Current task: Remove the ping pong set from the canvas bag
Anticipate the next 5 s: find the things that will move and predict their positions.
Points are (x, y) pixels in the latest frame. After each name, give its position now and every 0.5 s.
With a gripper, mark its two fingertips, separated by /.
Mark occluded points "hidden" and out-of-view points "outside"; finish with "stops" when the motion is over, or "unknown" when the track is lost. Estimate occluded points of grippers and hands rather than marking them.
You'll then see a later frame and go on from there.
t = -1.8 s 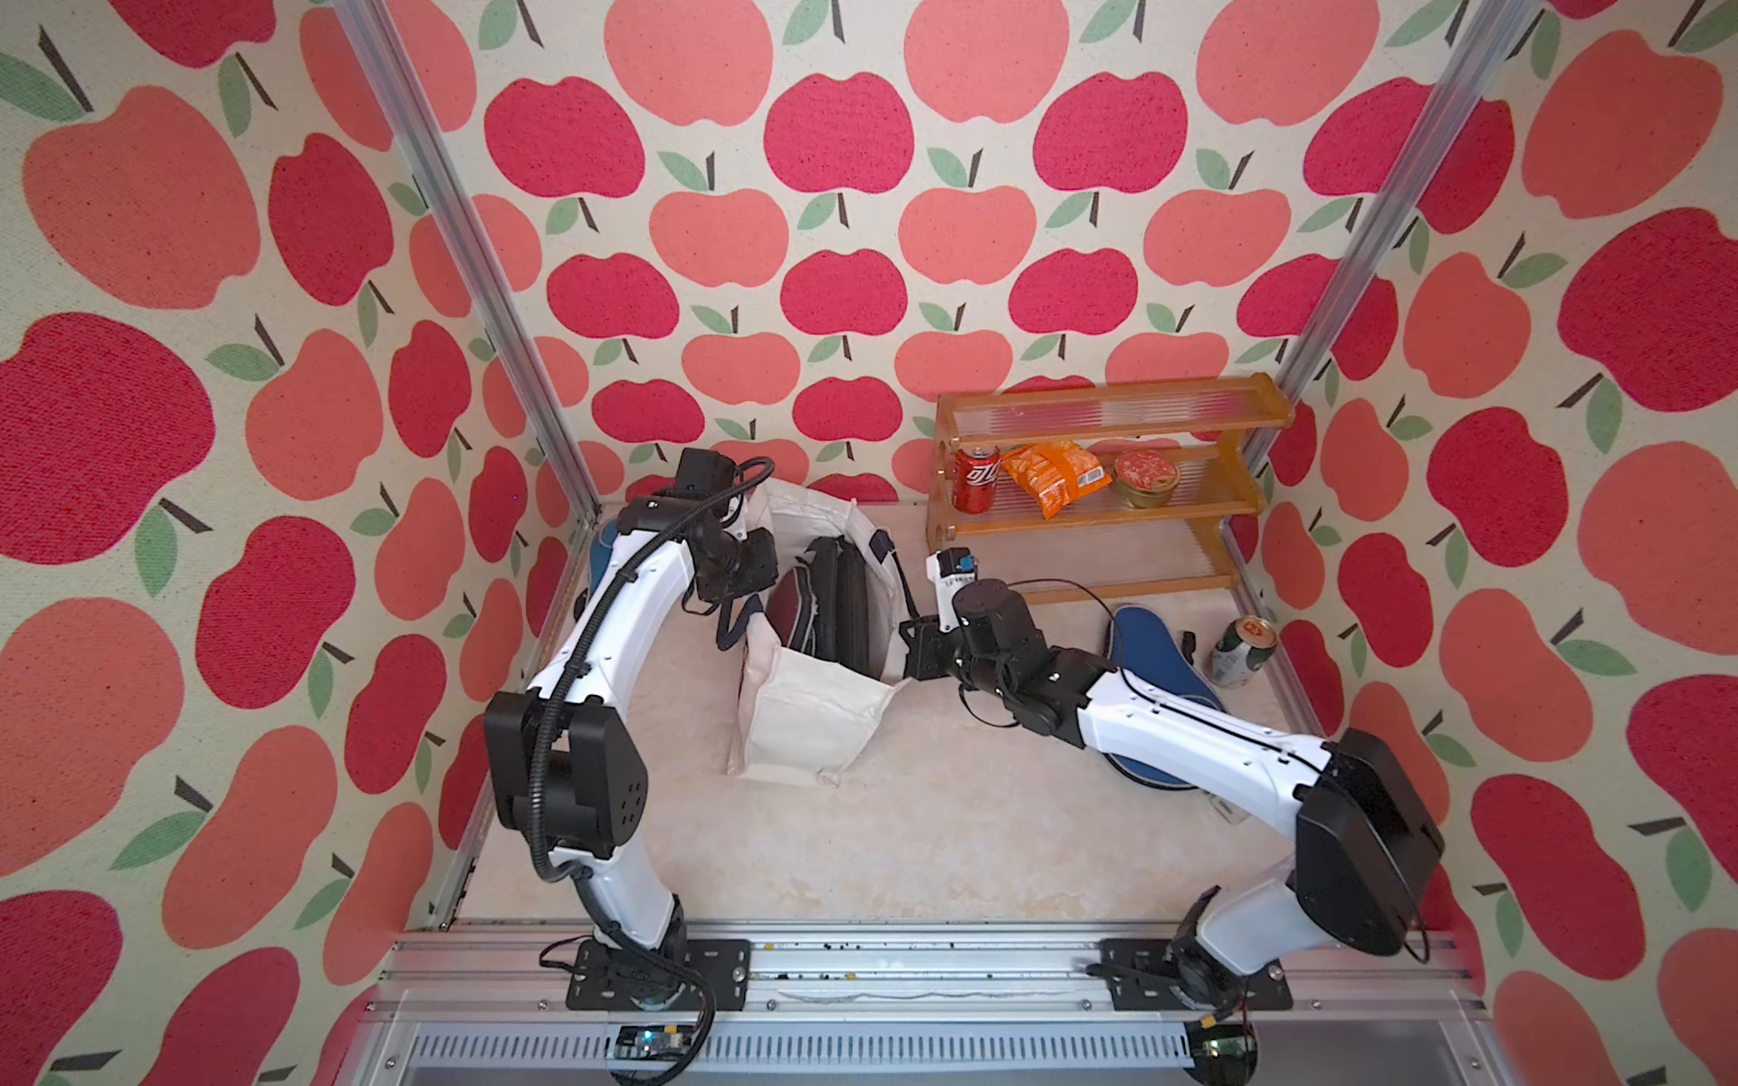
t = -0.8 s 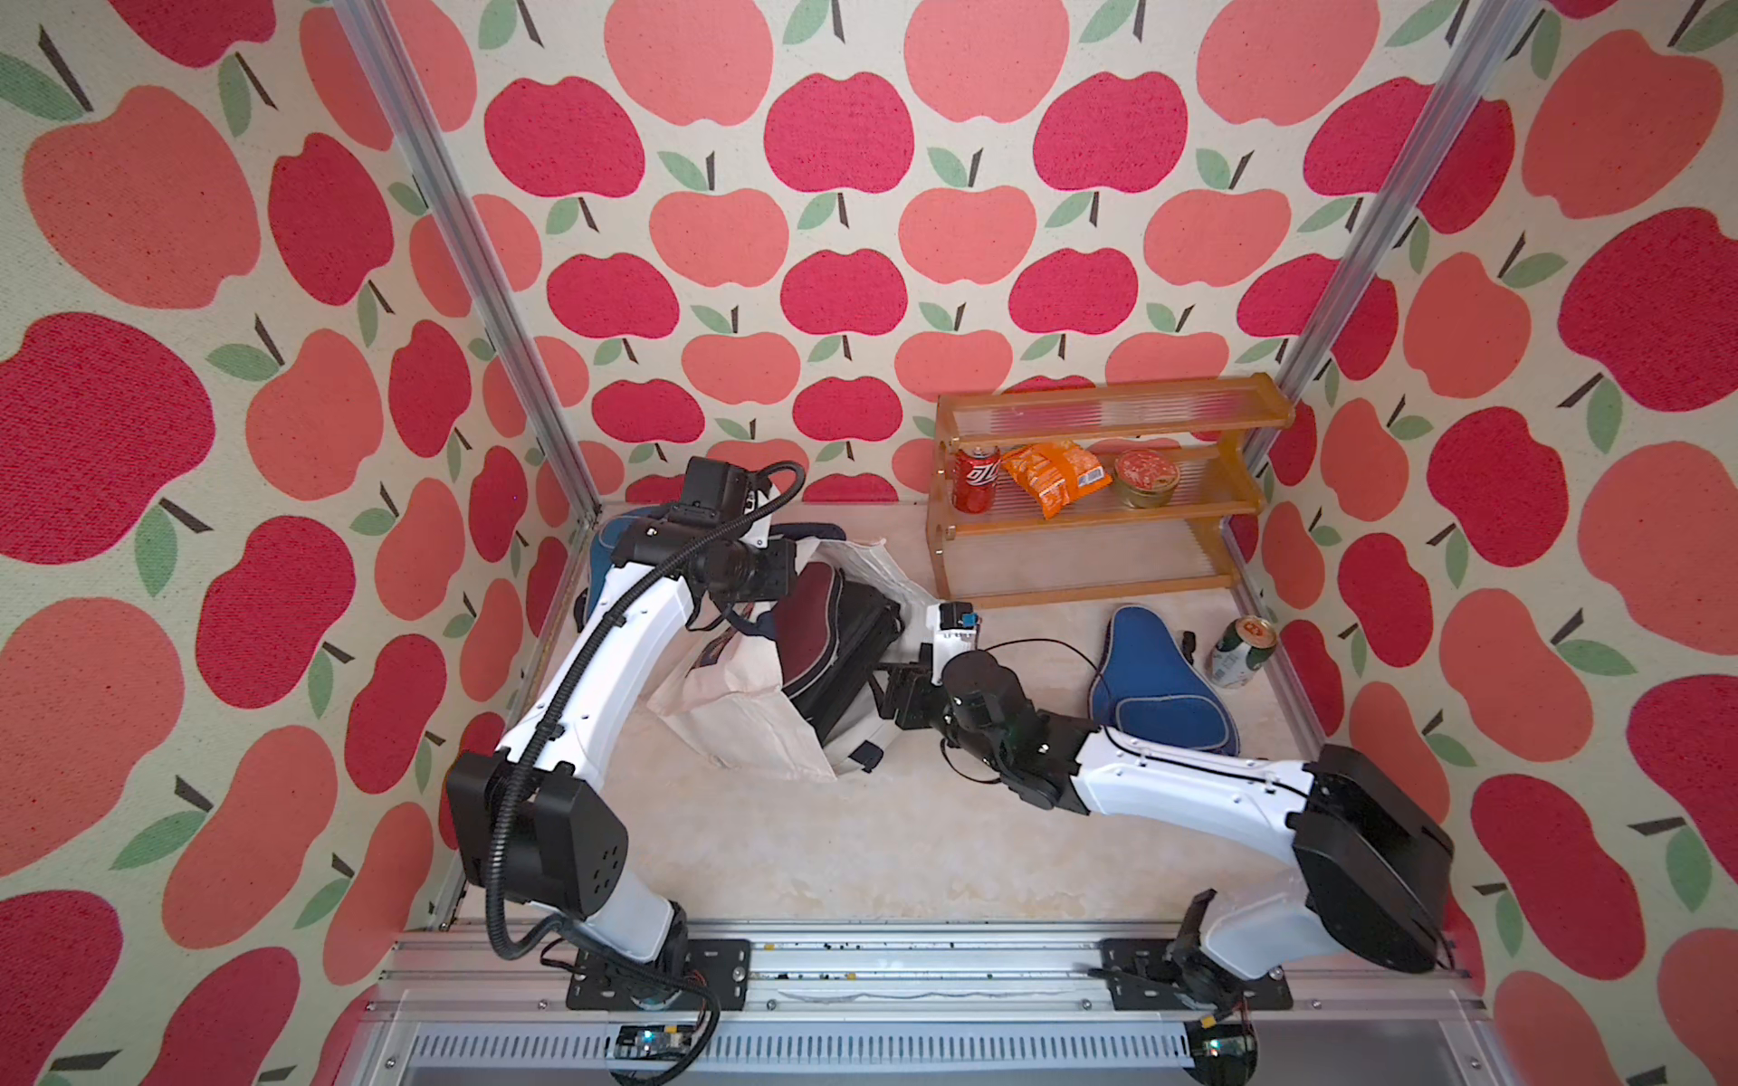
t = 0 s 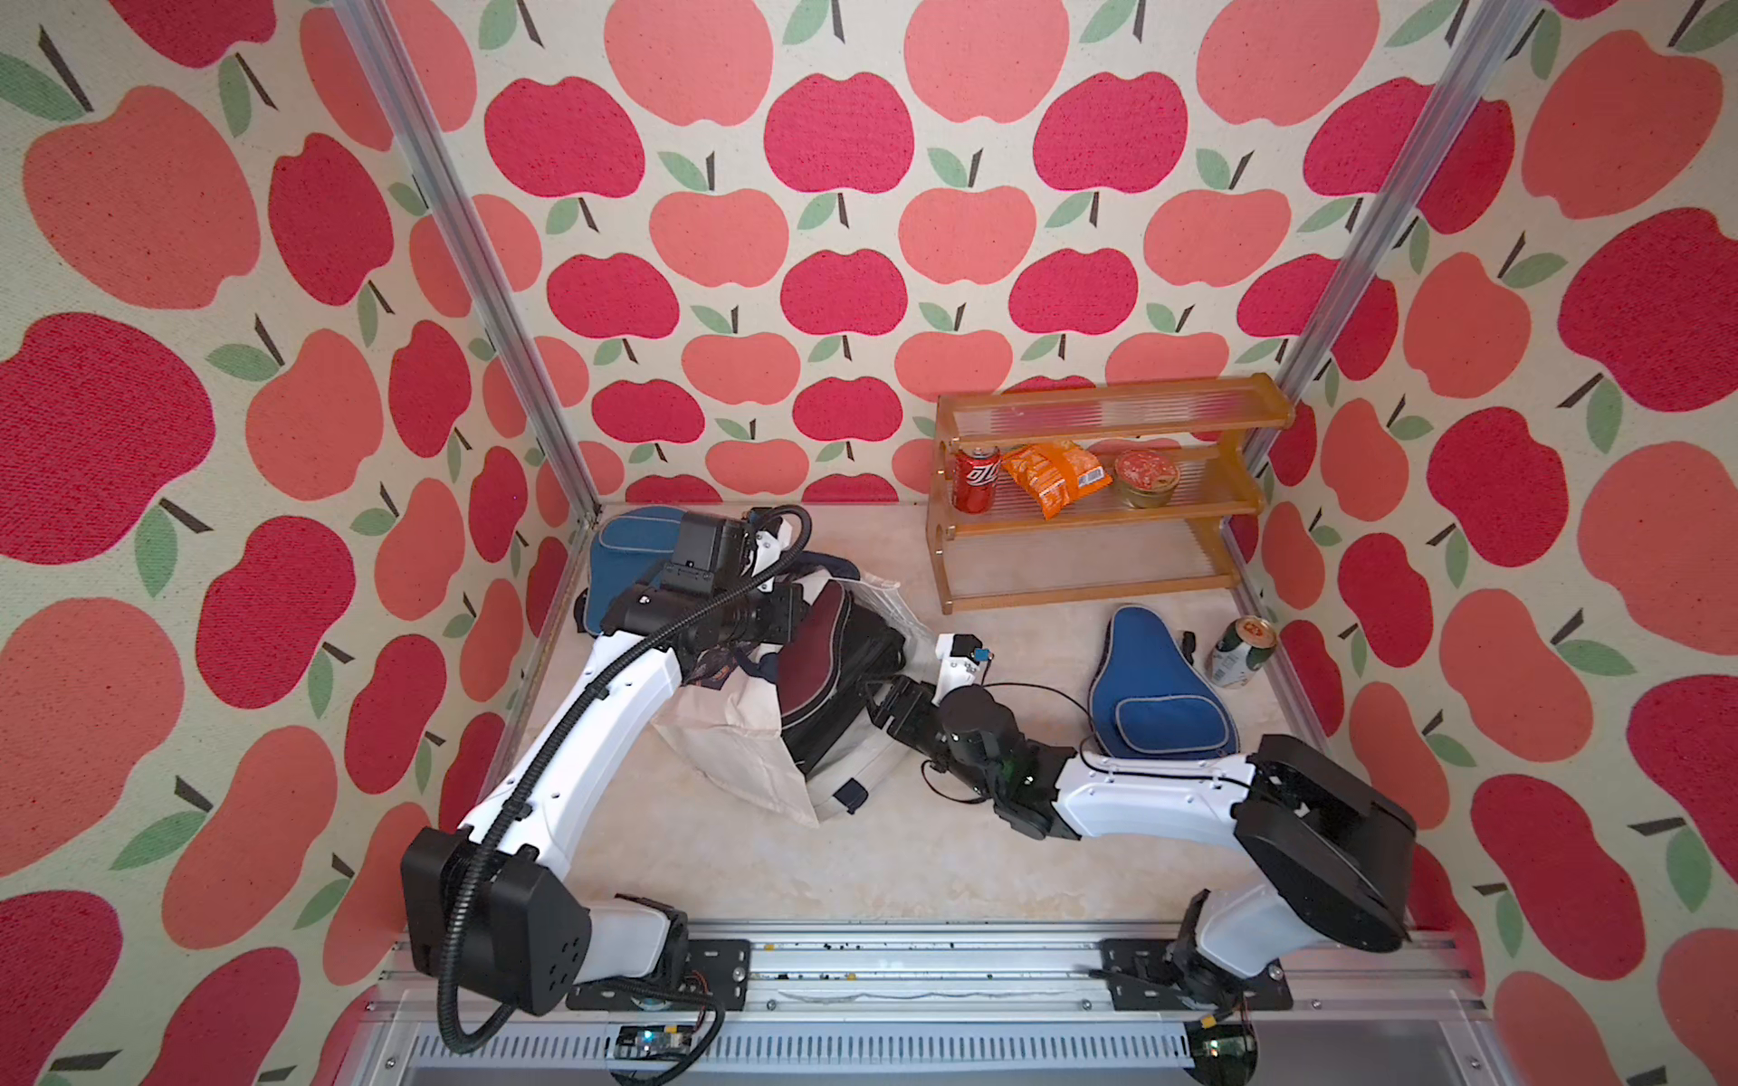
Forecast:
clear-front ping pong set case: (853, 690) (855, 692) (858, 692) (854, 691) (851, 688) (855, 669) (867, 638) (887, 610) (1034, 635) (1061, 712) (1050, 723)
robot's left gripper: (803, 610)/(805, 610) (809, 614)/(811, 614) (814, 616)/(815, 616) (821, 620)/(822, 620) (819, 623)/(821, 623) (804, 611)/(805, 611) (765, 584)/(767, 583) stops
robot's right gripper: (861, 679)/(888, 695) (856, 696)/(873, 713) (858, 703)/(873, 721) (841, 693)/(854, 710) (832, 683)/(839, 692) (842, 652)/(854, 655) (861, 596)/(875, 594) (876, 573)/(891, 569) (1032, 607)/(1049, 603) (1038, 663)/(1052, 658) (1017, 683)/(1029, 678)

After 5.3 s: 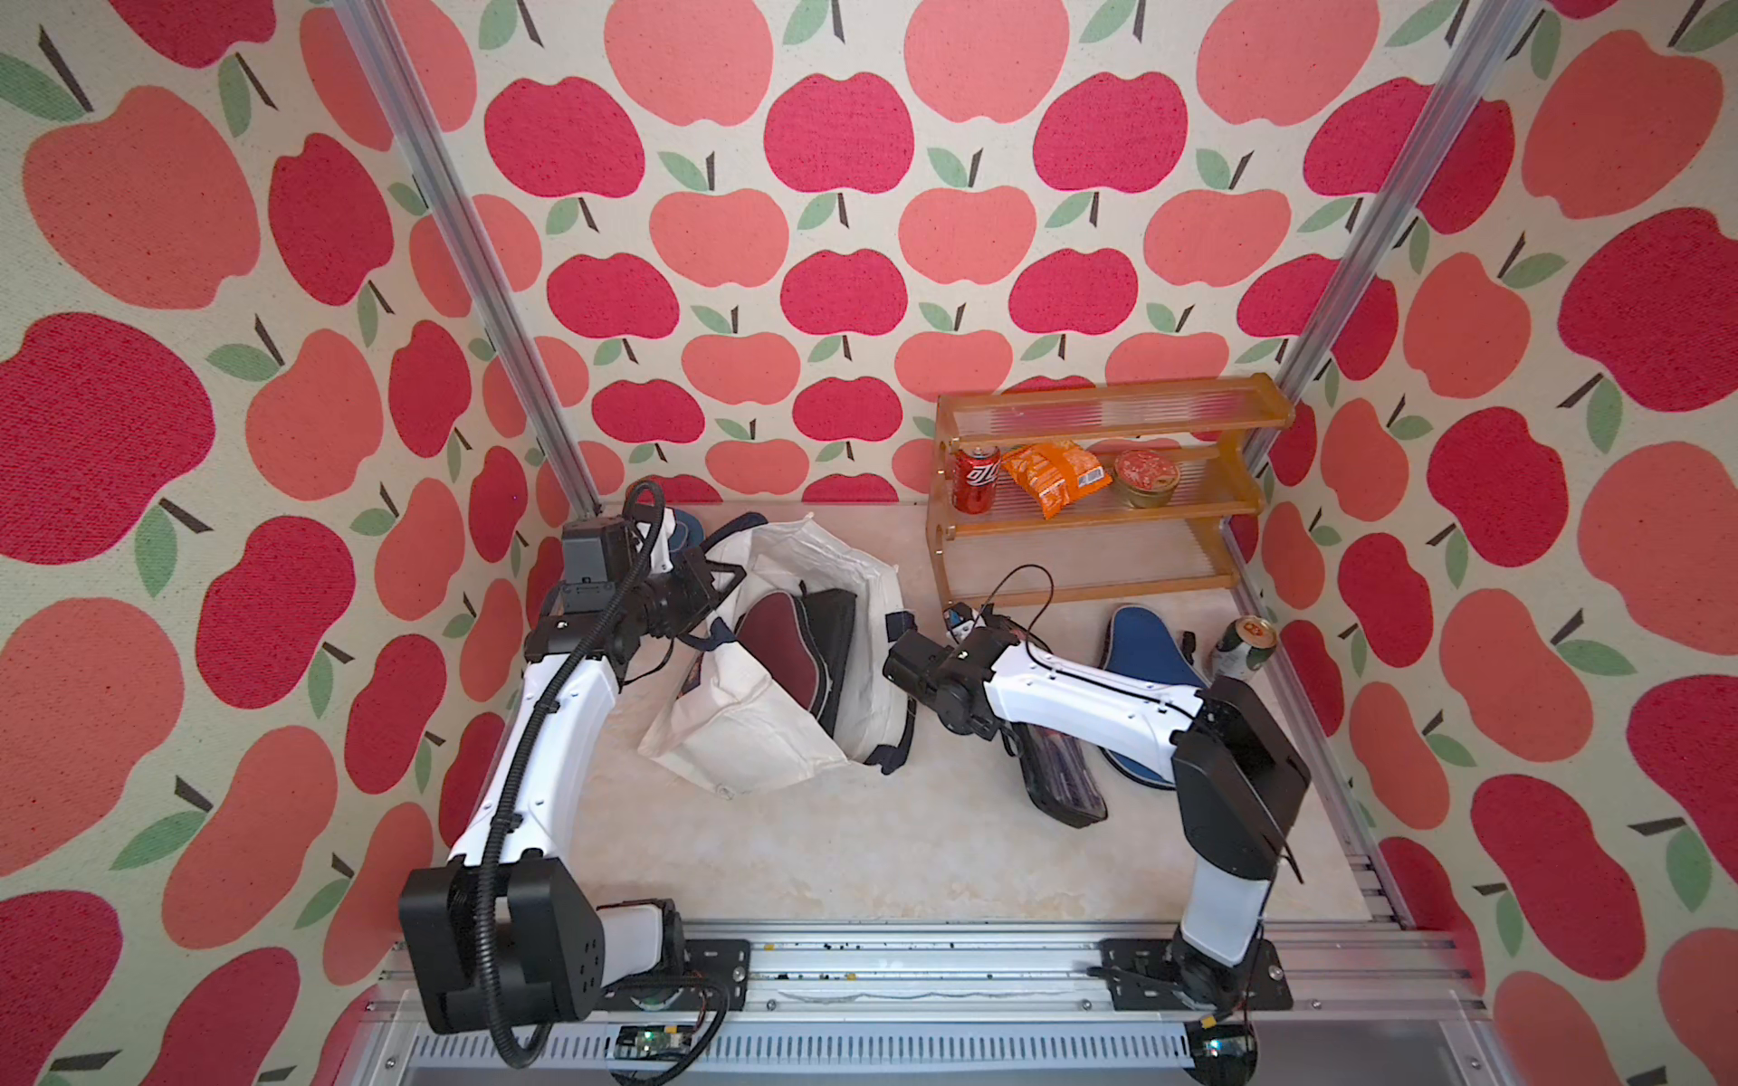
maroon paddle case: (777, 660) (770, 655) (766, 654) (766, 654) (766, 654) (766, 654) (771, 664) (785, 679) (799, 668) (808, 663) (815, 672)
robot's left gripper: (739, 574)/(741, 573) (722, 569)/(722, 568) (717, 568)/(718, 567) (717, 568)/(718, 567) (719, 569)/(720, 567) (723, 570)/(724, 569) (724, 569)/(726, 568) (739, 573)/(743, 571) (692, 547)/(753, 542) (694, 556)/(761, 559) (710, 579)/(772, 566)
robot's right gripper: (1010, 684)/(1021, 679) (986, 693)/(1006, 682) (961, 700)/(987, 683) (949, 707)/(987, 684) (917, 656)/(972, 646) (857, 660)/(899, 655) (850, 663)/(851, 663) (846, 693)/(848, 692) (865, 668)/(867, 668) stops

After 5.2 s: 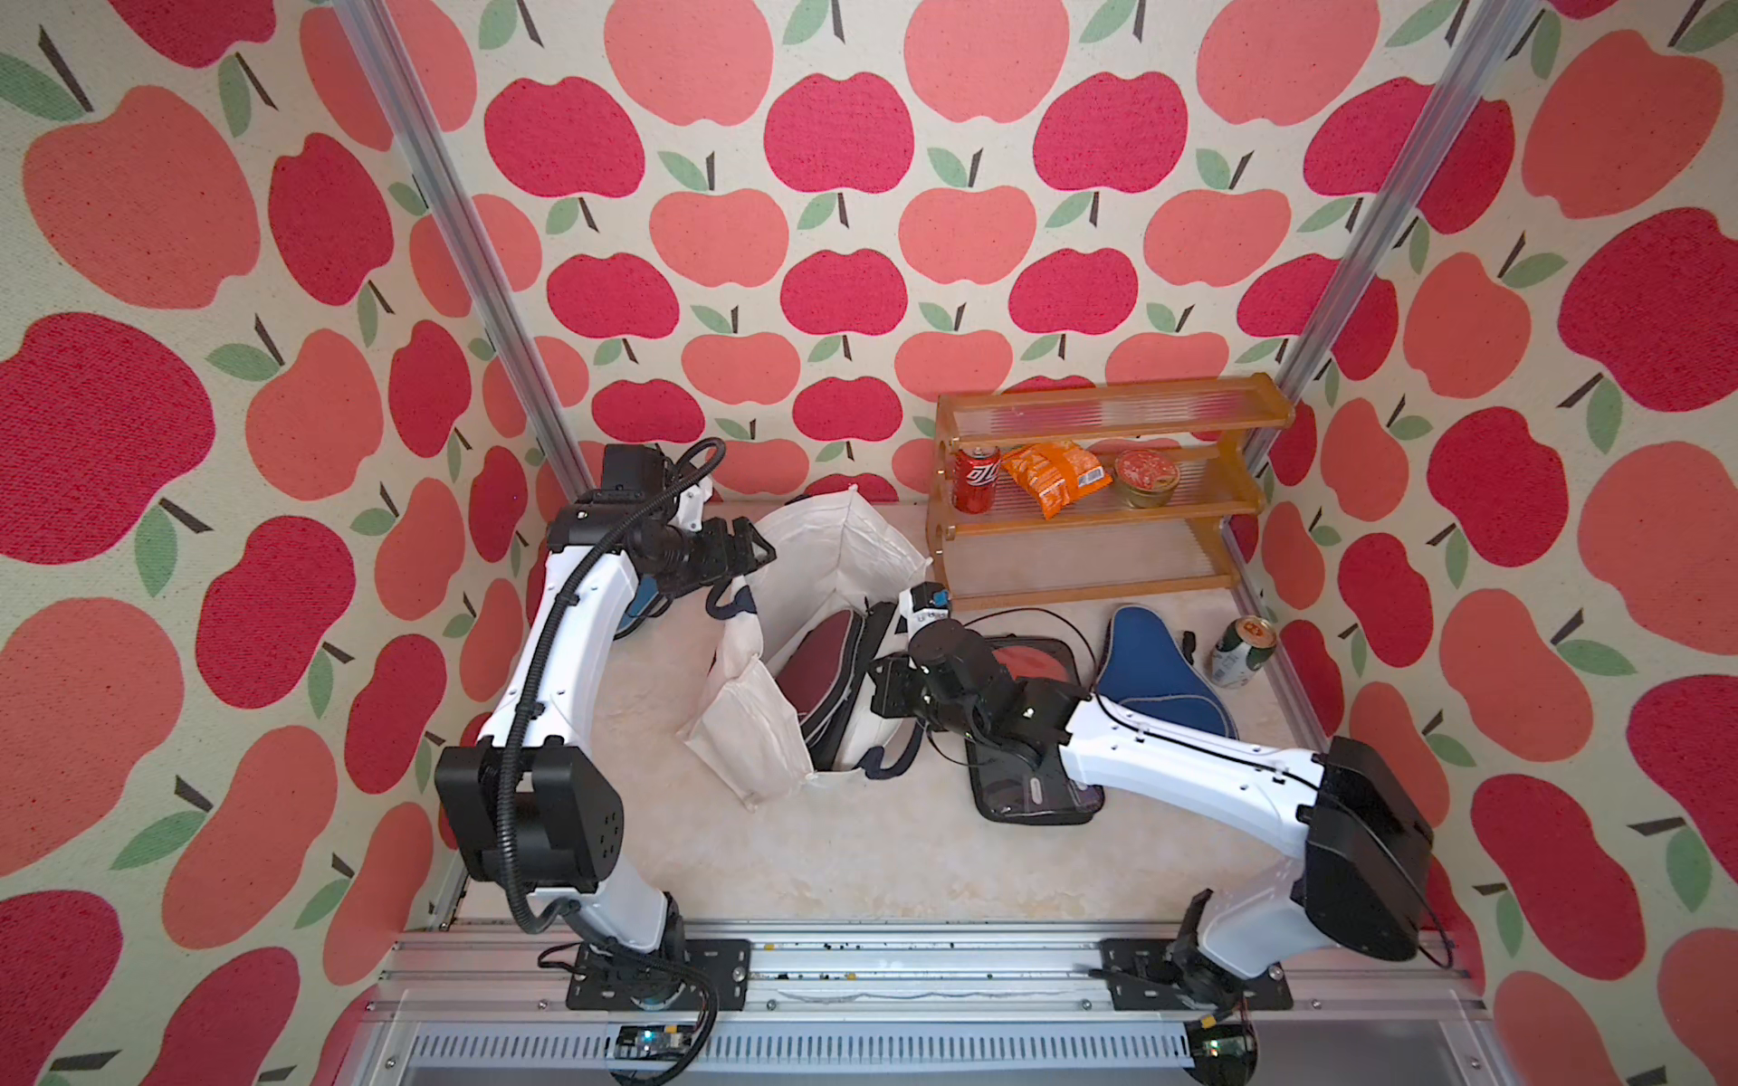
white canvas bag: (807, 649) (807, 649) (807, 649) (822, 654) (831, 658) (824, 663) (833, 676) (850, 684) (875, 695) (880, 687) (887, 680)
maroon paddle case: (817, 676) (820, 678) (823, 679) (838, 680) (847, 683) (836, 689) (839, 697) (850, 706) (868, 715) stops
black paddle case: (850, 681) (850, 681) (850, 681) (863, 683) (870, 686) (867, 695) (884, 707) (899, 711) (913, 723) stops
robot's left gripper: (718, 574)/(771, 555) (721, 537)/(762, 503) (761, 512)/(814, 494) (796, 585)/(852, 575) (807, 622)/(868, 623) (797, 613)/(860, 617) (812, 638)/(877, 652) (822, 658)/(886, 679) (836, 673)/(894, 701) (837, 672)/(897, 700) (855, 675)/(915, 705)
robot's right gripper: (869, 666)/(871, 666) (873, 666)/(875, 666) (874, 664)/(876, 664) (884, 664)/(886, 664) (898, 681)/(899, 680) (877, 699)/(878, 699) (903, 721)/(904, 721) (924, 733)/(925, 733) (939, 738)/(941, 738) (940, 722)/(942, 722) (949, 715)/(950, 715)

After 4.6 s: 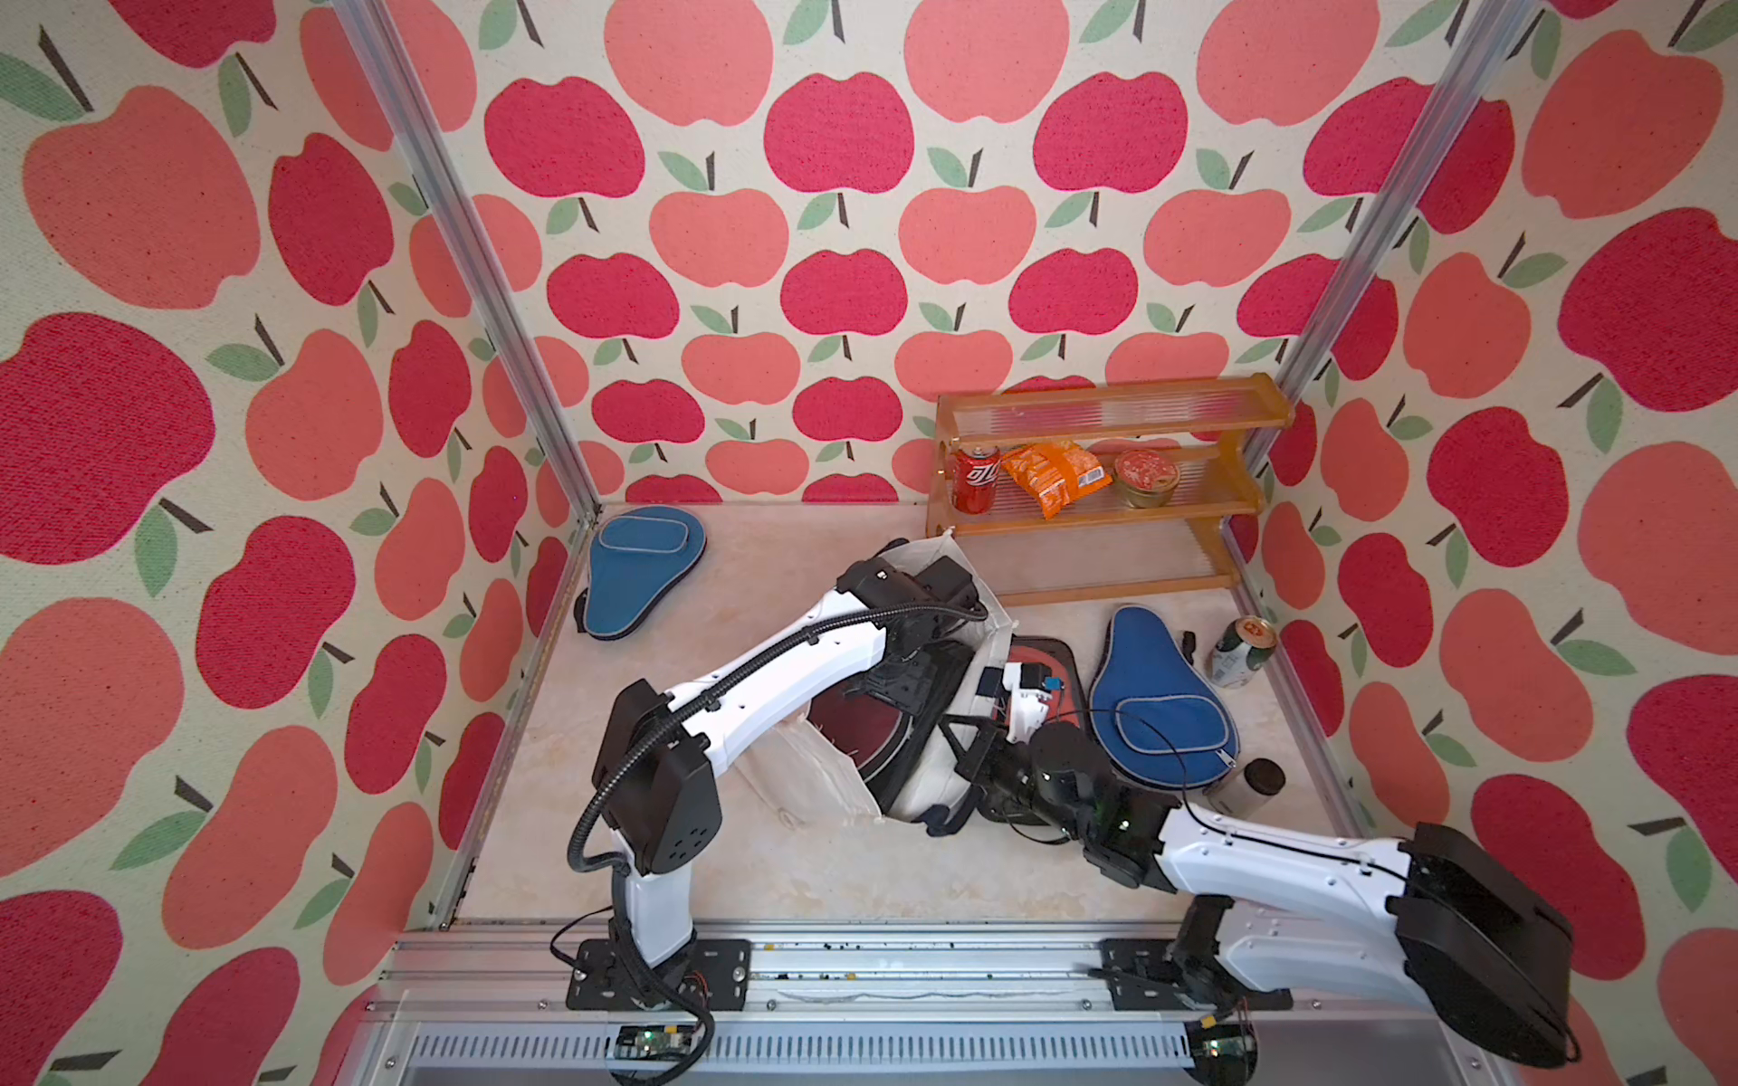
maroon paddle case: (866, 711) (875, 706) (883, 706) (885, 706) (885, 706) (879, 692) (880, 689) (885, 692) (874, 676) (872, 651) (876, 605)
robot's left gripper: (840, 669)/(900, 697) (860, 678)/(919, 710) (867, 684)/(919, 720) (875, 688)/(924, 727) (869, 688)/(912, 722) (853, 655)/(891, 681) (867, 666)/(907, 697) (868, 680)/(909, 712) (873, 660)/(882, 667) (879, 632)/(886, 637) (868, 588)/(877, 593)

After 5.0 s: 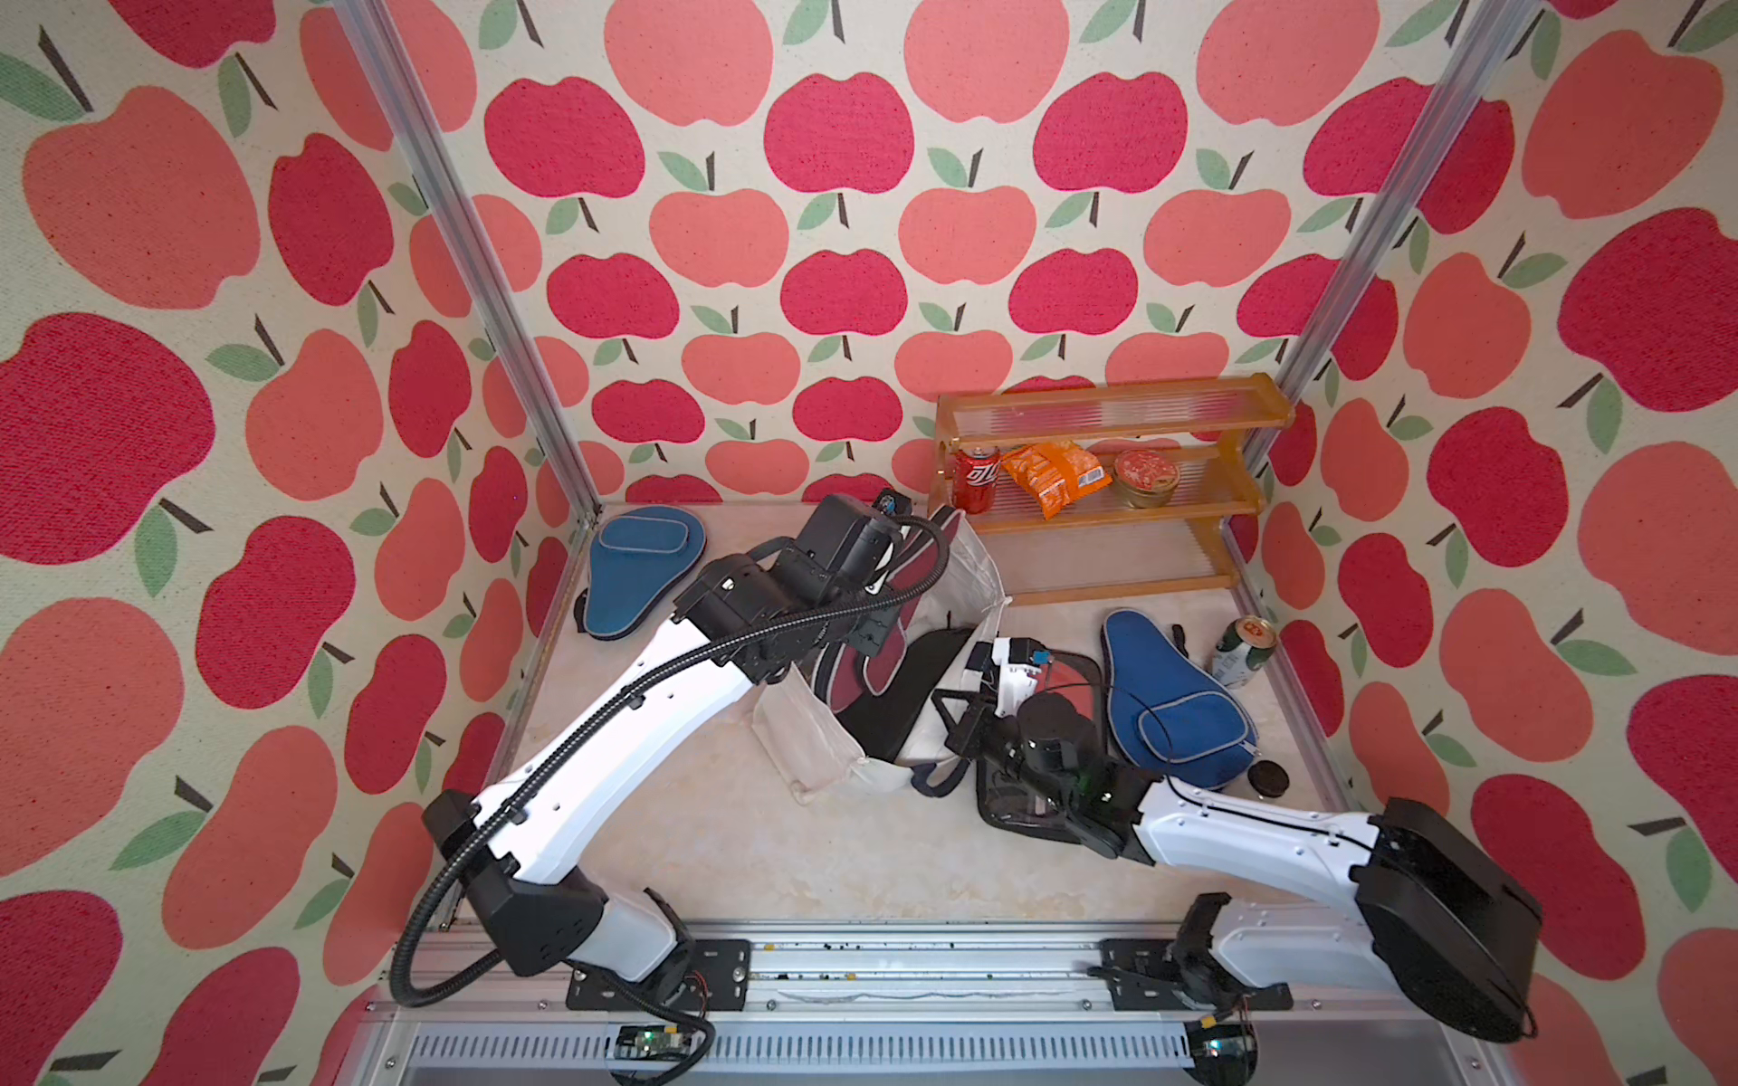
maroon paddle case: (883, 611) (785, 516) (665, 505) (706, 525) (724, 542) (737, 567) (749, 565) (761, 570) stops
robot's left gripper: (870, 593)/(879, 598) (751, 515)/(761, 516) (622, 508)/(630, 504) (665, 515)/(671, 511) (691, 515)/(695, 511) (714, 551)/(718, 548) (719, 552)/(723, 548) (718, 566)/(730, 555) (705, 562)/(733, 540) (708, 484)/(754, 468) (798, 521)/(850, 527)
robot's right gripper: (935, 694)/(936, 695) (925, 707)/(926, 707) (922, 714)/(924, 714) (922, 717)/(924, 717) (917, 707)/(918, 707) (911, 703)/(912, 703) (902, 698)/(904, 698) stops

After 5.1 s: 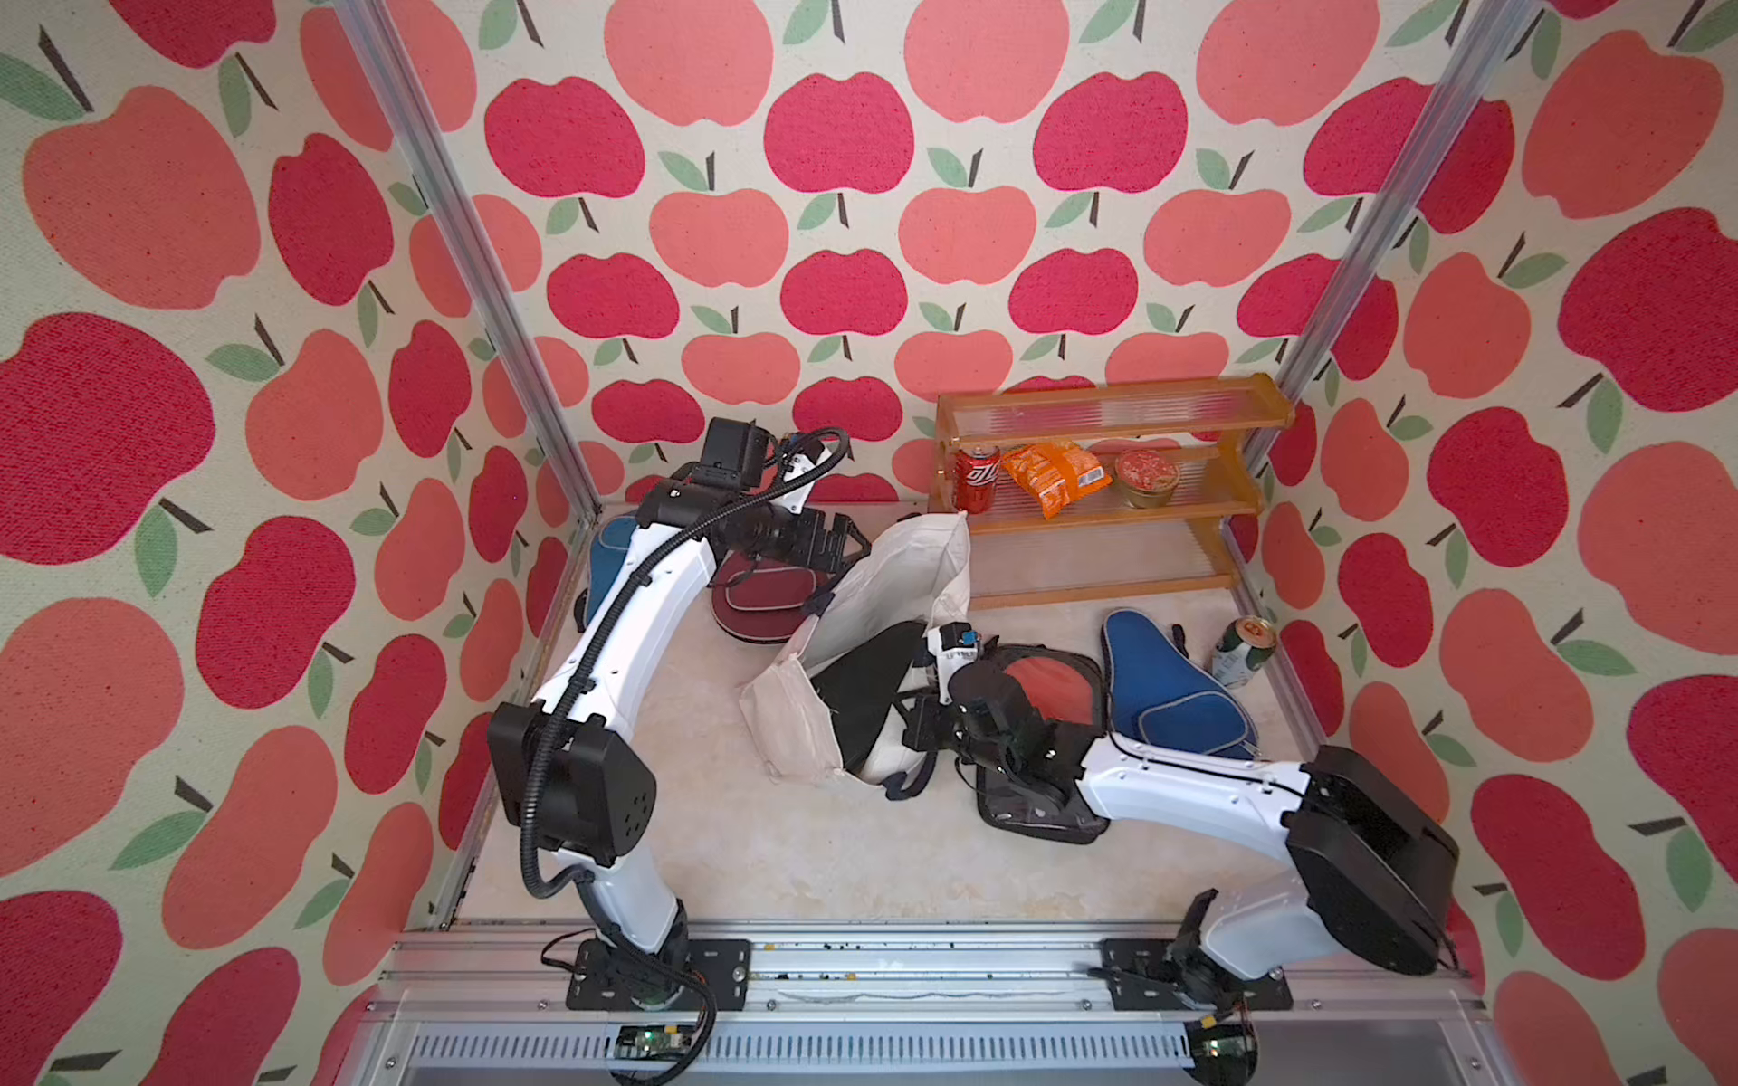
white canvas bag: (864, 652) (860, 657) (861, 665) (873, 685) (878, 698) (877, 696) (876, 697) (878, 701) stops
black paddle case: (872, 690) (872, 691) (877, 694) (895, 698) (906, 700) stops
robot's left gripper: (811, 537)/(864, 548) (830, 565)/(882, 584) (844, 571)/(865, 578) (885, 594)/(886, 595) (908, 618)/(910, 619) stops
robot's right gripper: (894, 700)/(896, 700) (898, 705)/(900, 705) (907, 710)/(909, 710) (948, 753)/(951, 752) (969, 732)/(1015, 724) (971, 681)/(1021, 675) (910, 704)/(958, 714) (890, 712)/(936, 743) (890, 722)/(937, 763) (881, 717)/(930, 764) (874, 703)/(917, 748)

